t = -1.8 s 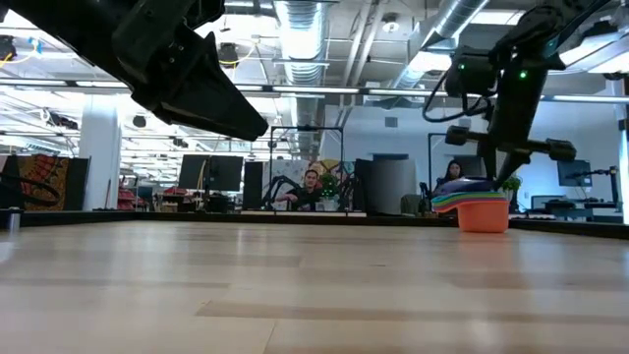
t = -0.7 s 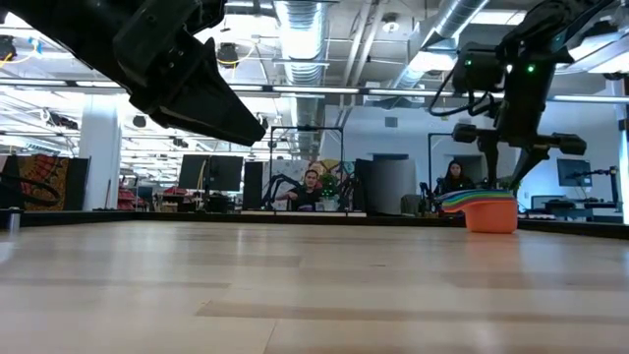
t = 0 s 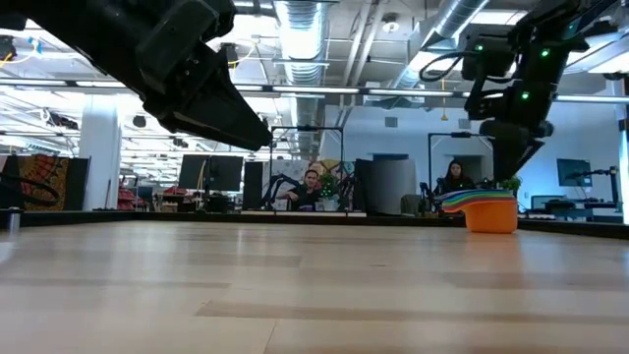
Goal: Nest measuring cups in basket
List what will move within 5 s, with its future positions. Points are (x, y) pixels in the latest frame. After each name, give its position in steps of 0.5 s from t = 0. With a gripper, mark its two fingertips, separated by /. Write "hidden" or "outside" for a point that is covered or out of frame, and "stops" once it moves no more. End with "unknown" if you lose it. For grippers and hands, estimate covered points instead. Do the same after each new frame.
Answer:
stack of colorful measuring cups: (486, 210) (486, 210) (486, 210) (486, 210) (489, 210) (504, 195) (542, 139) (581, 82) (611, 37) hidden hidden
robot's left gripper: (267, 141)/(275, 137) (274, 148)/(283, 145) (274, 158)/(283, 158) (276, 169)/(285, 169) (276, 170)/(285, 169) (277, 170)/(286, 170) (278, 171)/(287, 170) (296, 153)/(305, 150) (307, 151)/(315, 147) (317, 147)/(324, 143) (317, 148)/(323, 145)
robot's right gripper: (497, 182)/(506, 179) (493, 193)/(489, 178) (492, 211)/(492, 190) (495, 225)/(493, 207) (493, 214)/(492, 207) (503, 199)/(502, 193) (528, 152)/(529, 149) outside outside outside outside

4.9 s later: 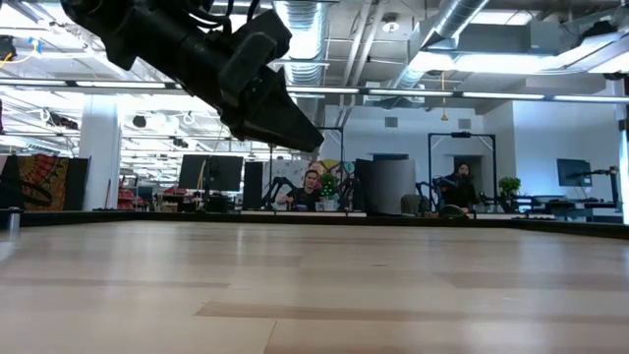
robot's left gripper: (317, 148)/(324, 144) (314, 153)/(319, 151) (312, 156)/(316, 156) (311, 157)/(314, 158) (315, 143)/(319, 144) (321, 88)/(321, 84) (315, 65)/(315, 65) (297, 41)/(297, 41) (234, 69)/(234, 69) (216, 70)/(216, 70) (214, 79)/(214, 79)
robot's right gripper: outside outside outside outside outside (493, 5)/(513, 19) outside outside (334, 11)/(330, 22) (433, 24)/(426, 34) (471, 44)/(462, 55)

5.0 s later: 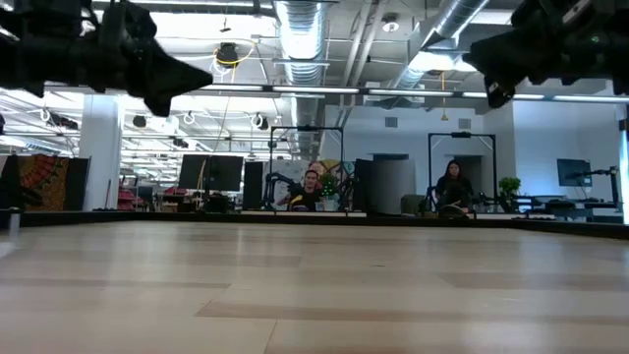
robot's left gripper: (214, 79)/(214, 79) (204, 87)/(204, 87) (200, 86)/(200, 86) (186, 94)/(186, 94) (166, 108)/(166, 108) stops
robot's right gripper: (471, 44)/(462, 55) (487, 61)/(480, 69) (509, 67)/(501, 74) (519, 60)/(510, 67) (518, 69)/(509, 76) (515, 72)/(506, 79) stops

